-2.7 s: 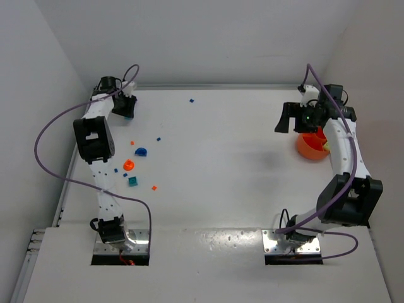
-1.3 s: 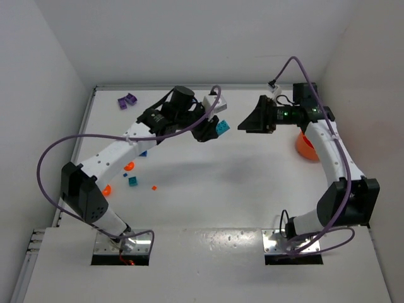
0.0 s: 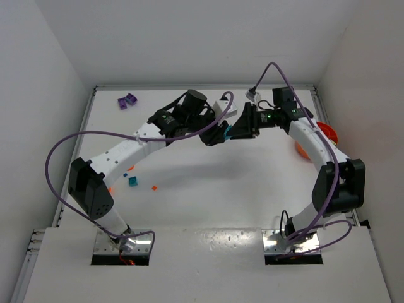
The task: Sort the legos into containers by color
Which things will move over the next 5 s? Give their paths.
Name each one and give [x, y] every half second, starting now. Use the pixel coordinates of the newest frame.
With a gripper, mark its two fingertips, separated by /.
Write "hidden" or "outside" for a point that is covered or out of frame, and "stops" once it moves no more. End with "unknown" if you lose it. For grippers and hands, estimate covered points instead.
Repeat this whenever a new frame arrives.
teal rectangular lego brick: [227, 132] [229, 131] [232, 131] [235, 130] [270, 127] [305, 124] [334, 122] [330, 129] [330, 132] [330, 132] hidden
robot's left gripper: [222, 134]/[225, 140] [222, 134]/[225, 140] [222, 135]/[225, 142] [212, 126]/[223, 144] [180, 104]/[192, 116] [184, 110]/[193, 120] [184, 110]/[193, 120] [183, 110]/[193, 120] [170, 109]/[185, 116] [124, 148]/[135, 160] [125, 179]/[132, 196]
robot's right gripper: [227, 134]/[229, 137] [228, 135]/[230, 137] [229, 135]/[230, 136] [237, 131]/[240, 132] [299, 117]/[304, 115] [338, 115]/[343, 113] [333, 123]/[338, 121] [329, 128]/[335, 125] [324, 120]/[334, 116] [281, 132]/[289, 128] [263, 136]/[272, 131]

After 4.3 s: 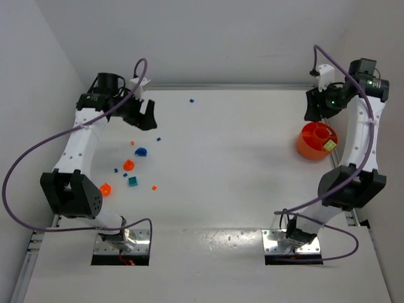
robot's left gripper: [143, 117]/[158, 126] [124, 178]/[132, 193] [126, 173]/[133, 189] [130, 171]/[136, 187] [132, 172]/[137, 186] [131, 175]/[136, 188] [136, 176]/[139, 184] [141, 155]/[147, 165] [132, 171]/[137, 188] [134, 171]/[137, 187] [133, 180]/[134, 186]
robot's right gripper: [306, 118]/[316, 113] [271, 135]/[279, 131] [260, 139]/[269, 134] [258, 140]/[268, 134] [257, 141]/[266, 135] [256, 141]/[266, 136] [245, 150]/[253, 148] [235, 148]/[241, 148] stops

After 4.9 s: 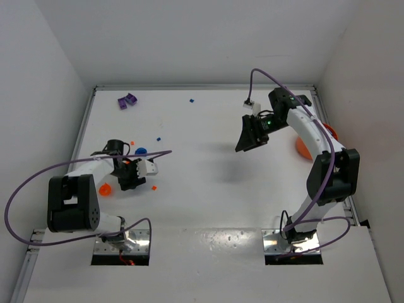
teal square lego brick: hidden hidden [199, 151] [211, 149] [216, 150] [283, 114] [322, 107] [331, 121] hidden hidden hidden
robot's left gripper: [133, 177]/[135, 188] [146, 161]/[148, 168] [198, 149]/[200, 157] [211, 146]/[213, 153] [205, 136]/[214, 157] [178, 136]/[192, 152] stops
robot's right gripper: [236, 150]/[243, 150] [231, 158]/[237, 159] [216, 139]/[219, 139] [207, 146]/[211, 146] [209, 147]/[211, 147] [278, 115]/[282, 114] [325, 103]/[329, 101] [329, 118]/[333, 117] [325, 127]/[328, 126] [323, 128]/[327, 127] [320, 128]/[325, 126]

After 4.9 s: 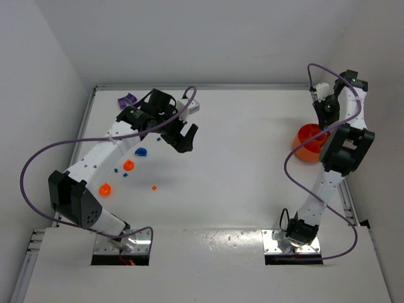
robot's left gripper: [178, 135]/[192, 149] [178, 136]/[192, 150] [178, 136]/[192, 150] [179, 135]/[193, 149] [179, 135]/[193, 149] [178, 134]/[193, 148] [137, 121]/[156, 130] [104, 113]/[123, 114] [121, 87]/[139, 89] [126, 91]/[143, 95] [126, 96]/[143, 99]
robot's right gripper: [321, 128]/[325, 126] [318, 128]/[324, 125] [318, 128]/[322, 126] [316, 126]/[320, 124] [311, 125]/[317, 122] [309, 124]/[317, 121] [294, 114]/[309, 107] [282, 132]/[296, 128] [278, 135]/[292, 134] [276, 135]/[289, 135] [276, 136]/[289, 135]

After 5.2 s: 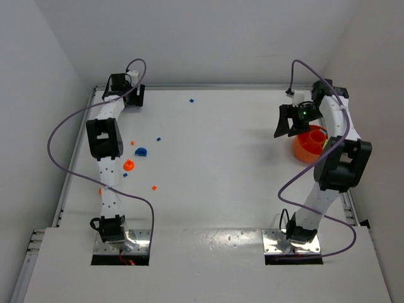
purple rounded lego brick: hidden hidden [139, 103] [140, 102] [141, 103] [144, 106] [185, 120] [205, 145] [214, 148] [217, 149] [219, 154]
robot's left gripper: [128, 99]/[143, 102] [145, 113]/[153, 117] [128, 89]/[146, 94] [131, 98]/[146, 102] [134, 101]/[144, 103] [140, 109]/[146, 110] [178, 113]/[181, 119] [205, 149]/[206, 156] [214, 149]/[214, 156] [215, 151]/[216, 157] [213, 142]/[215, 159]
robot's right gripper: [275, 136]/[288, 136] [274, 135]/[285, 134] [273, 136]/[284, 134] [273, 136]/[284, 134] [272, 137]/[283, 137] [268, 142]/[278, 140] [246, 142]/[249, 136] [233, 141]/[232, 125] [224, 159]/[222, 142] [218, 150]/[217, 141] [221, 154]/[221, 148]

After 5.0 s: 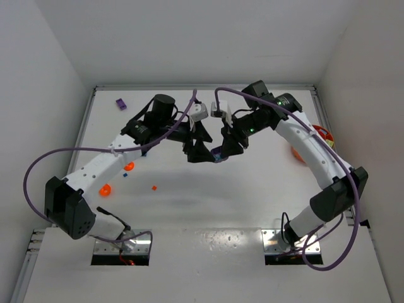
purple rounded lego brick: [219, 154] [255, 150] [294, 136] hidden hidden hidden hidden hidden hidden hidden hidden
robot's left gripper: [212, 141]/[215, 159] [183, 125]/[191, 137] [175, 118]/[184, 129] [175, 117]/[185, 126] [160, 101]/[171, 105] [150, 107]/[161, 109] [143, 111]/[155, 113] [132, 115]/[144, 115] stops
robot's right gripper: [221, 155]/[222, 149] [258, 151]/[264, 146] [297, 139]/[304, 137] [309, 129]/[317, 131] [305, 137]/[312, 139] [298, 136]/[304, 138] [297, 132]/[304, 134] [297, 131]/[305, 133] [300, 130]/[307, 132] [302, 133]/[309, 134] [299, 135]/[310, 137]

